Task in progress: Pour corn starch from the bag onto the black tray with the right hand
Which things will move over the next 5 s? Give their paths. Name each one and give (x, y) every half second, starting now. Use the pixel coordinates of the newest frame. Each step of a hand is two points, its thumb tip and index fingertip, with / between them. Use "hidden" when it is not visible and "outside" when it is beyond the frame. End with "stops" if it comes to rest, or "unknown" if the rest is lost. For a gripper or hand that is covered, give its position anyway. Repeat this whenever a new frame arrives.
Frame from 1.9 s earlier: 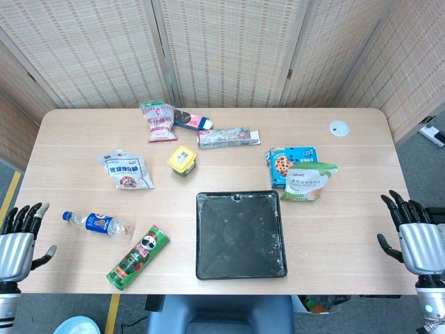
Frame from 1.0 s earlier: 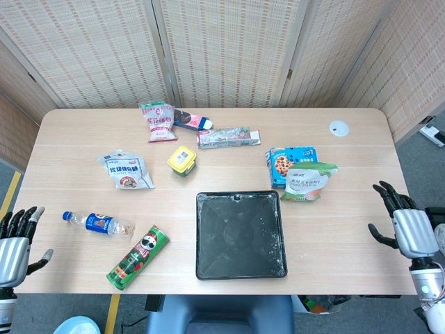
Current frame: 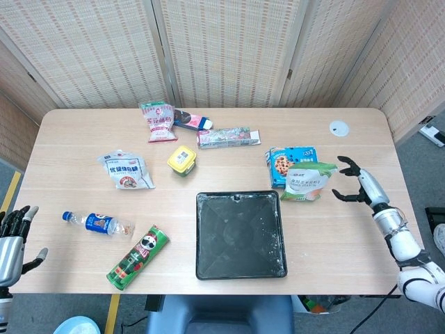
green and white corn starch bag: (307, 181) (301, 185) (296, 197) (275, 219) (275, 218) (275, 218) (275, 218) (275, 219) (276, 221) (278, 220) (272, 218)
right robot hand: (332, 190)/(338, 157) (311, 191)/(314, 166) (307, 204)/(308, 183) (298, 229)/(292, 206) (302, 234)/(290, 197) (302, 234)/(285, 192) (296, 233)/(276, 195) (294, 232)/(274, 195) (295, 229)/(278, 200) (296, 224)/(285, 203) (291, 216)/(281, 197)

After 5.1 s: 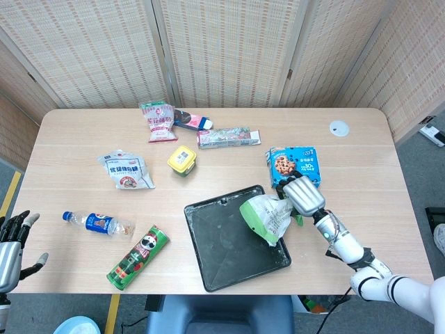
green and white corn starch bag: (270, 217) (252, 214) (248, 212) (248, 210) (248, 213) (251, 212) (254, 210) (251, 212) (270, 205) (261, 214) (265, 213)
left robot hand: (47, 254)/(38, 214) (44, 256)/(35, 216) (45, 256)/(36, 217) (46, 256)/(39, 217) (47, 256)/(39, 217) (51, 255)/(45, 216) (54, 254)/(47, 215) (51, 255)/(44, 216) (54, 255)/(47, 216) (57, 255)/(52, 215) (59, 255)/(55, 215)
right robot hand: (290, 214)/(280, 196) (268, 211)/(252, 186) (259, 209)/(244, 188) (257, 209)/(242, 188) (265, 213)/(252, 187) (269, 216)/(264, 195) (267, 221)/(264, 200) (263, 223)/(259, 201) (280, 216)/(280, 196) (282, 216)/(284, 202) (285, 219)/(287, 204)

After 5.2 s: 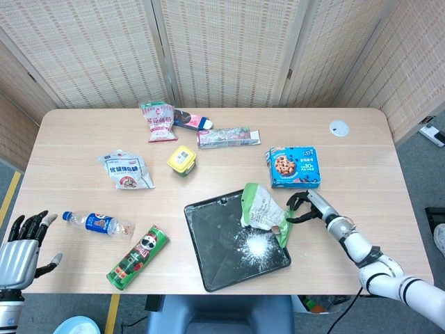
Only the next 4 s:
green and white corn starch bag: (266, 213) (265, 213) (266, 208) (266, 208) (266, 208) (270, 207) (275, 207) (279, 207) (280, 207)
right robot hand: (286, 220)/(288, 205) (286, 223)/(287, 210) (288, 212)/(291, 208) (290, 210)/(291, 204) (284, 226)/(283, 191) (285, 224)/(283, 182) (289, 219)/(286, 177) (310, 221)/(311, 177) (337, 223)/(343, 176)

